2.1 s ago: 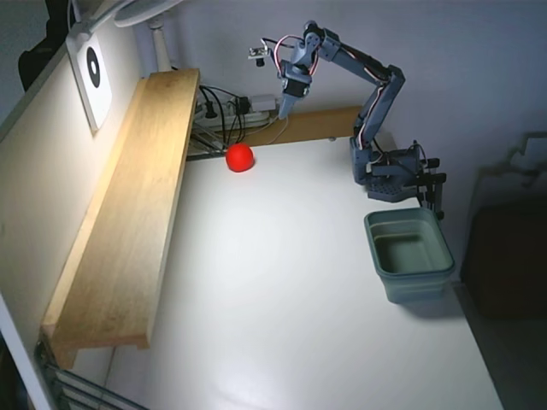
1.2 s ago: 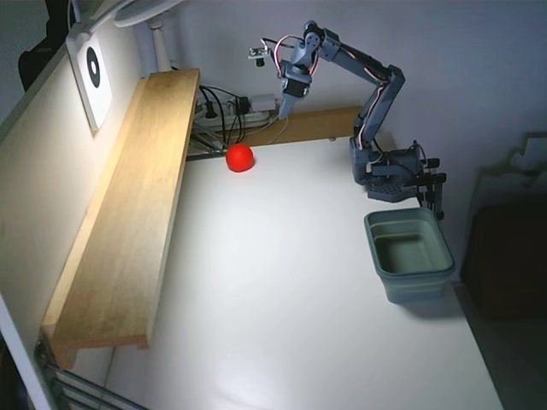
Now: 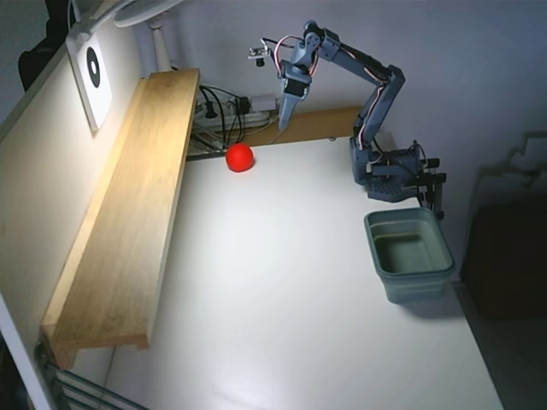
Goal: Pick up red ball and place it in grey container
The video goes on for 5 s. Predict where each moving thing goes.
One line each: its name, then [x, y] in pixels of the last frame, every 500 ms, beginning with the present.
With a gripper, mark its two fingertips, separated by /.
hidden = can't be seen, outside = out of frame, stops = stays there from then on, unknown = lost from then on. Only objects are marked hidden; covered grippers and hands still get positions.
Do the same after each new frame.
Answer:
gripper: [279, 121]/[278, 132] [280, 115]/[275, 131] [290, 101]/[273, 115] [296, 98]/[276, 111] [302, 115]/[283, 129] [301, 115]/[282, 129] [304, 131]/[285, 145] [306, 153]/[288, 167] [304, 156]/[287, 172] [302, 158]/[286, 174] [291, 166]/[274, 181]

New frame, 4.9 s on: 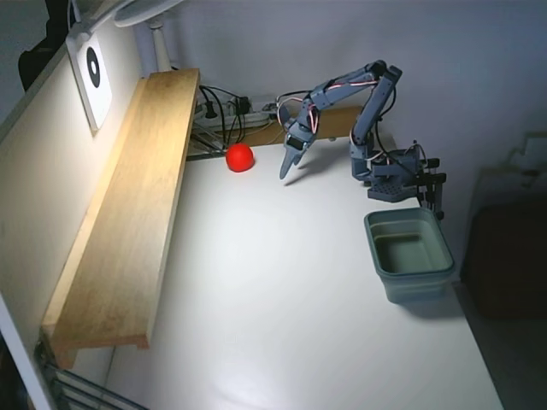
gripper: [294, 166]/[278, 181] [280, 168]/[264, 183] [272, 168]/[255, 183] [266, 162]/[249, 177] [253, 160]/[236, 175] [251, 157]/[233, 171] [240, 157]/[222, 172] [239, 156]/[222, 169] [239, 157]/[226, 167] [238, 157]/[226, 166] [242, 158]/[230, 168]

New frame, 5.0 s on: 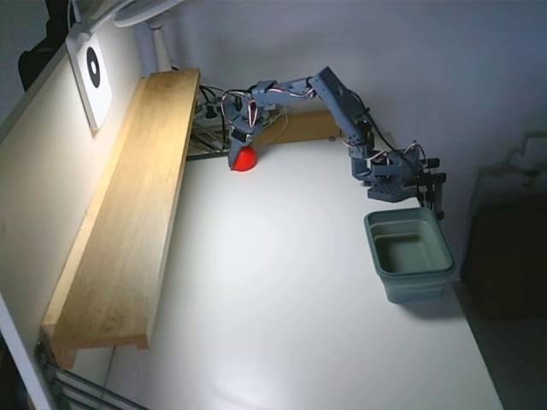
red ball: [243, 157] [265, 160] [270, 153] [262, 141] [254, 129] [245, 130] [247, 152] [274, 176] [325, 192] [372, 196] [386, 196]
gripper: [242, 158]/[230, 168] [262, 159]/[250, 169] [268, 153]/[256, 163] [261, 125]/[248, 135] [258, 113]/[245, 122] [242, 131]/[235, 142] [238, 157]/[241, 169] [260, 184]/[276, 195] [310, 205]/[337, 212] [356, 212]/[387, 214] [388, 213]/[420, 212]

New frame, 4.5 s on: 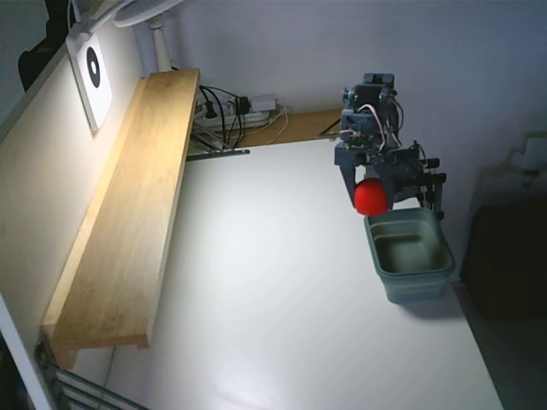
red ball: [372, 196] [386, 196] [400, 196] [400, 196] [397, 249] [402, 256] [407, 263] [402, 257] stops
gripper: [356, 212]/[387, 214] [388, 213]/[420, 212] [389, 213]/[421, 212] [389, 213]/[421, 212] [388, 210]/[437, 209] [388, 210]/[436, 209] [355, 205]/[396, 208] [309, 185]/[333, 191] [278, 158]/[287, 164] [272, 134]/[273, 137] [275, 120]/[275, 121]

